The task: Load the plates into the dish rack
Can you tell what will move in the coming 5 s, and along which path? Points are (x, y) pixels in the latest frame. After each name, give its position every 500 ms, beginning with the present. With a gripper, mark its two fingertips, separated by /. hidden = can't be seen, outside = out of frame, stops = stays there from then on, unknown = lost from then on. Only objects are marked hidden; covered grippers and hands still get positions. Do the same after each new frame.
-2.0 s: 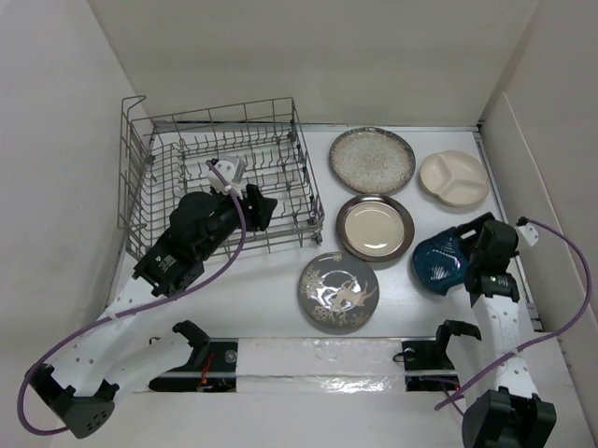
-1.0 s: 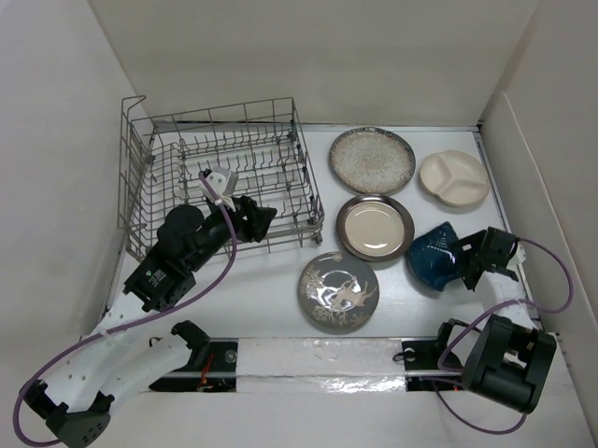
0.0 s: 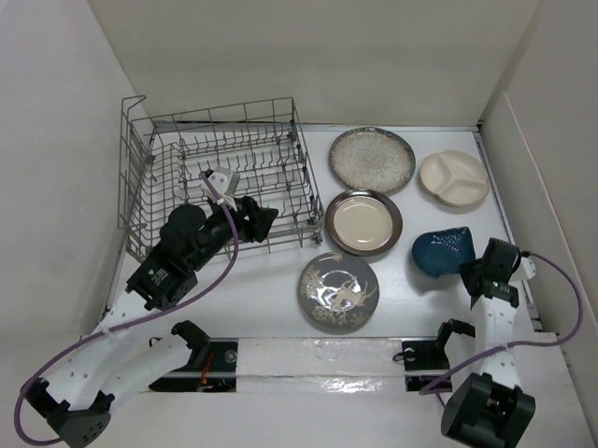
blue shell-shaped plate: (443, 252) (420, 195) (352, 182) (314, 177) (293, 165) (281, 157) (282, 163) (283, 164) (282, 166) (285, 173) (287, 178)
robot's left gripper: (257, 202)/(277, 209) (282, 208)/(285, 209) (284, 186)/(306, 189) (298, 187)/(304, 187) (286, 177)/(293, 178) (258, 159)/(266, 157) (261, 162)/(269, 160) (270, 166)/(278, 166) (265, 170)/(272, 169) (271, 177)/(279, 176) (272, 180)/(280, 180)
robot's right gripper: (462, 267)/(462, 267) (446, 205)/(446, 205) (365, 180)/(365, 180) (330, 179)/(330, 180) (319, 176)/(323, 179) (343, 168)/(351, 170) (363, 190)/(375, 192) (359, 198)/(370, 198) (358, 202)/(369, 202) stops

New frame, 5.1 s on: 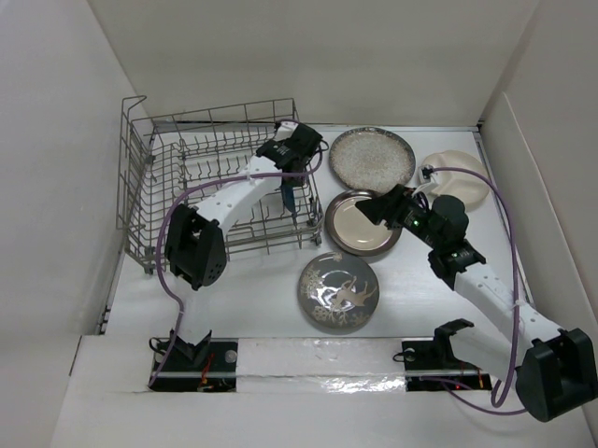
cream plate with metallic rim: (363, 222) (363, 222) (363, 222) (362, 221) (362, 216) (389, 205) (373, 192) (353, 183) (335, 178) (321, 175) (297, 172)
robot's left gripper: (271, 182)/(287, 182) (270, 170)/(297, 171) (267, 144)/(271, 144) (272, 175)/(286, 177) (273, 173)/(288, 177) (300, 187)/(318, 196) (310, 190)/(328, 202) (291, 186)/(314, 195) (284, 183)/(309, 191) (285, 177)/(290, 177) (268, 173)/(271, 173)
robot's right gripper: (356, 203)/(367, 204) (361, 200)/(373, 203) (398, 213)/(400, 215) (388, 225)/(397, 239) (384, 226)/(384, 226) (413, 217)/(413, 217) (389, 186)/(389, 186) (372, 189)/(372, 189) (359, 184)/(359, 184) (347, 181)/(347, 181) (331, 188)/(338, 193)

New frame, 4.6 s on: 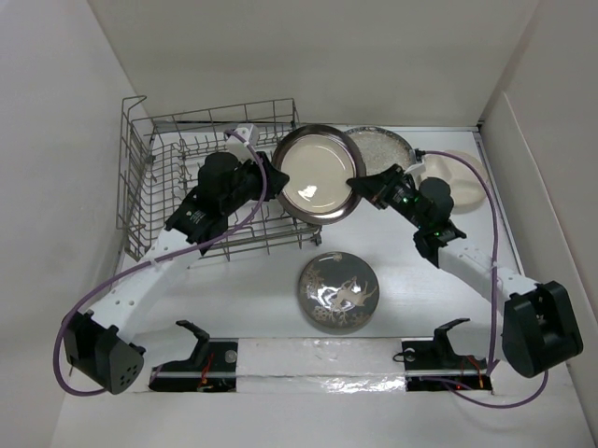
blue shell-shaped plate: hidden hidden hidden (288, 178) (288, 178) (291, 183) (297, 191) stops
cream plate with metallic rim: (319, 175) (293, 171) (261, 154) (241, 144) (247, 157) (257, 169) (269, 174) (270, 171) (266, 167) (269, 173) (269, 176)
robot's left gripper: (284, 177)/(289, 177) (264, 171)/(267, 171) (228, 135)/(233, 134) (203, 138)/(208, 138) (232, 148)/(236, 148) (239, 151)/(244, 152) (250, 153)/(254, 154) (248, 148)/(252, 149) (248, 145)/(252, 146) (259, 145)/(263, 146) (261, 163)/(265, 165)
robot's right gripper: (346, 181)/(347, 181) (334, 186)/(340, 191) (364, 178)/(374, 178) (362, 185)/(378, 186) (357, 188)/(373, 189) stops

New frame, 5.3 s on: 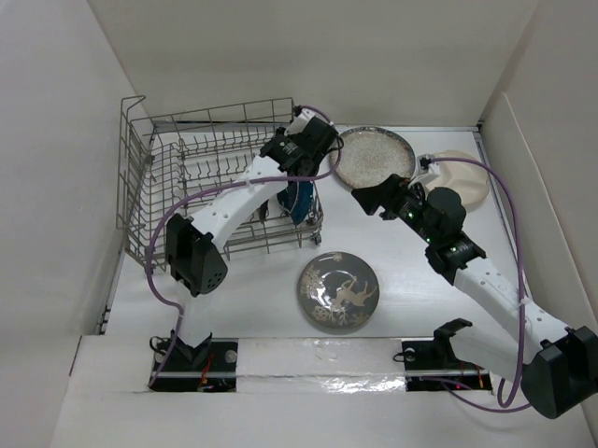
cream plate with metallic rim: (269, 176) (279, 168) (276, 168) (273, 166) (270, 166) (272, 173) (273, 181) stops
robot's left gripper: (262, 159)/(266, 161) (264, 141)/(268, 142) (260, 147)/(264, 148) (259, 147)/(263, 147) (257, 150)/(262, 151) (264, 160)/(268, 161) (264, 164)/(268, 165) (264, 173)/(277, 177) (252, 151)/(283, 153) (254, 171)/(258, 172) (258, 187)/(271, 191)
robot's right gripper: (353, 190)/(368, 191) (350, 192)/(366, 193) (348, 193)/(364, 194) (348, 193)/(364, 194) (348, 193)/(364, 194) (347, 194)/(362, 194) (346, 195)/(362, 196) (347, 193)/(363, 195) (367, 189)/(367, 189) (376, 235)/(390, 242) (366, 278)/(379, 288)

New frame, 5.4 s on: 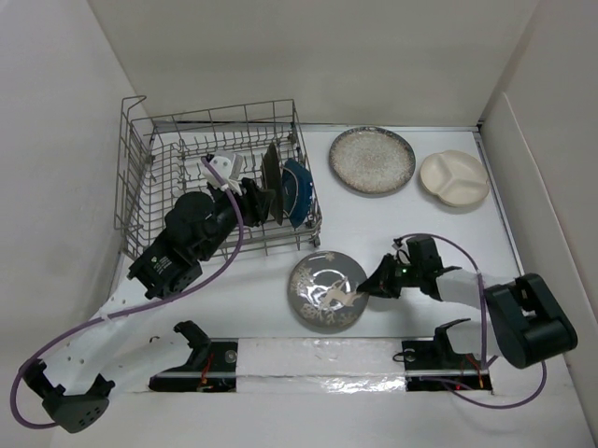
grey reindeer plate: (328, 289) (342, 276) (350, 258) (330, 222) (316, 200) (308, 197) (277, 165) (231, 147) (236, 166) (250, 176) (252, 182)
robot's left gripper: (258, 186)/(272, 189) (264, 185)/(280, 190) (277, 183)/(297, 192) (276, 190)/(298, 200) (282, 197)/(297, 204) (280, 194)/(284, 195) (256, 169)/(261, 169) (192, 138)/(199, 136) (219, 160)/(225, 160) (235, 164)/(241, 165) (243, 175)/(248, 176)
robot's right gripper: (360, 291)/(360, 291) (370, 278)/(370, 278) (384, 258)/(384, 258) (365, 224)/(365, 224) (349, 202)/(349, 202) (335, 194)/(337, 194) (337, 192)/(343, 190) (354, 194)/(367, 191) (354, 201)/(368, 199) (351, 208)/(366, 206) (351, 207)/(366, 205)

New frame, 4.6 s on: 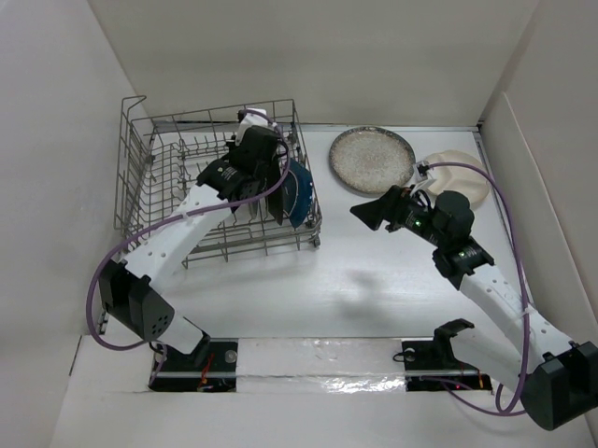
cream plate with metallic rim: (273, 182) (273, 182) (273, 182) (282, 184) (288, 188) stops
cream divided plate: (454, 178) (454, 178) (454, 178) (454, 178) (454, 178) (454, 178) (454, 178) (454, 178) (454, 186) (455, 181) (382, 160)
robot's left gripper: (237, 166)/(243, 167) (243, 175)/(248, 176) (243, 176)/(254, 176) (246, 177)/(270, 178) (227, 147)/(247, 145) (261, 186)/(266, 187) (263, 187)/(271, 190) (266, 187)/(273, 190) (262, 186)/(270, 188) (271, 190)/(280, 193) (282, 177)/(302, 183)
robot's right gripper: (351, 208)/(365, 206) (351, 207)/(366, 205) (351, 207)/(365, 206) (353, 204)/(368, 204) (380, 189)/(383, 190) (433, 183)/(445, 201) (466, 202)/(470, 221) (466, 199)/(468, 210) (469, 205)/(470, 206) (474, 216)/(475, 218) (407, 173)/(408, 174)

